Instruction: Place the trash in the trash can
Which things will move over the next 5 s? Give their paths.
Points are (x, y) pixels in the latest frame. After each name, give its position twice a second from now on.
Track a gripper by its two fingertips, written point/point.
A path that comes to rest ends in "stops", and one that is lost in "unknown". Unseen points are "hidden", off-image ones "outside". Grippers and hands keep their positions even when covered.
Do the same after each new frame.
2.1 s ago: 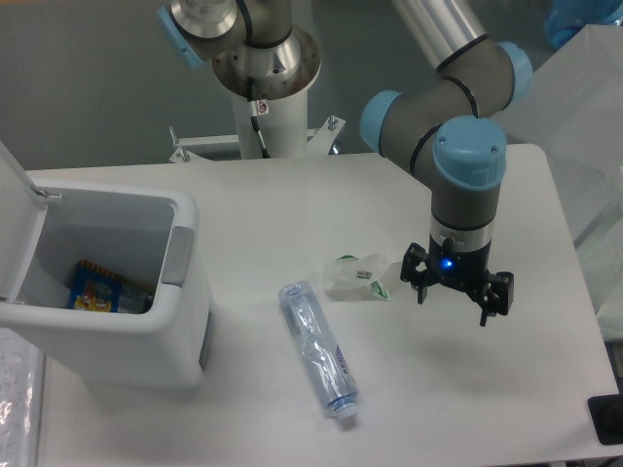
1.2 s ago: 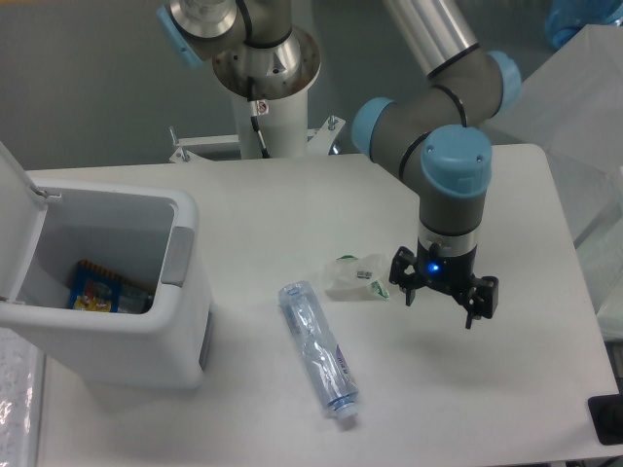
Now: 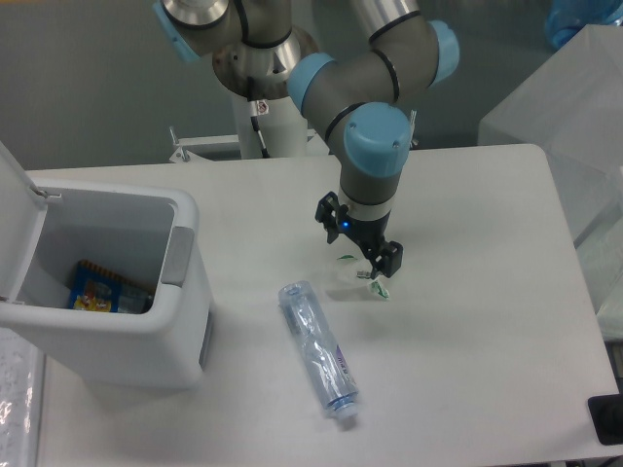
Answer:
white plastic wrapper with green print: (359, 277) (359, 277) (364, 282) (373, 293) (362, 291) (292, 272) (222, 254) (114, 232) (110, 290) (125, 301) (125, 301)
gripper: (372, 271)/(333, 238) (367, 286)/(330, 253) (361, 274)/(361, 274) (371, 275)/(371, 275) (383, 274)/(383, 274) (327, 254)/(327, 254) (237, 211)/(237, 211) (125, 194)/(125, 194) (123, 206)/(69, 163) (183, 255)/(120, 213) (354, 337)/(282, 317)

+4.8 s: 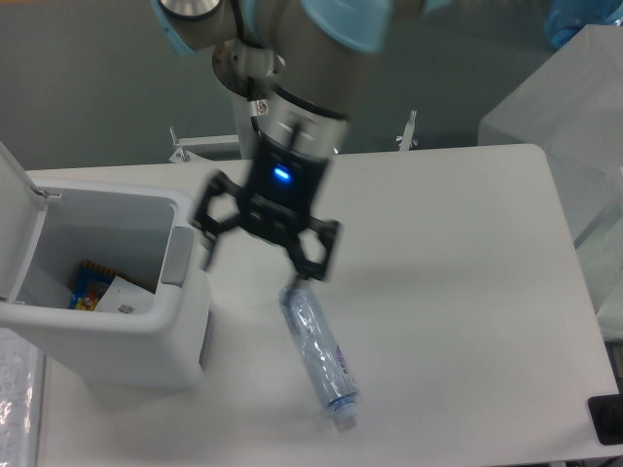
clear plastic bottle: (318, 349) (318, 349) (318, 349) (318, 349) (318, 349) (318, 349) (318, 349) (318, 349) (317, 344) (320, 355) (322, 366)
gripper: (286, 297)/(214, 266) (388, 367)/(322, 356) (398, 378)/(338, 373) (405, 400)/(348, 410) (397, 402)/(342, 414) (380, 409)/(327, 422) (375, 416)/(335, 427) (368, 415)/(340, 423) (353, 412)/(343, 415) (357, 412)/(350, 414) (370, 440)/(361, 442)

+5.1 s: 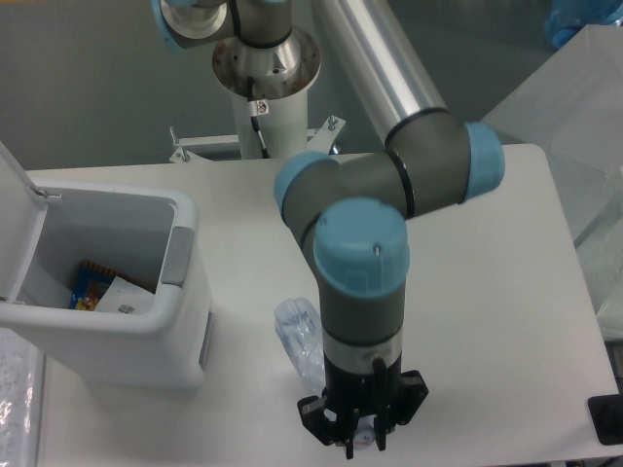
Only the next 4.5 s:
clear plastic bottle: (322, 369) (299, 365) (236, 317) (142, 268) (74, 250) (74, 256) (136, 291) stops
gripper: (369, 447)/(359, 450) (338, 437)/(326, 438) (259, 362)/(243, 360) (138, 284)/(122, 279) (33, 293)/(18, 286) (38, 287)/outside (88, 277)/(1, 228) (287, 282)/(195, 251) (427, 308)/(347, 285) (467, 309)/(401, 287)

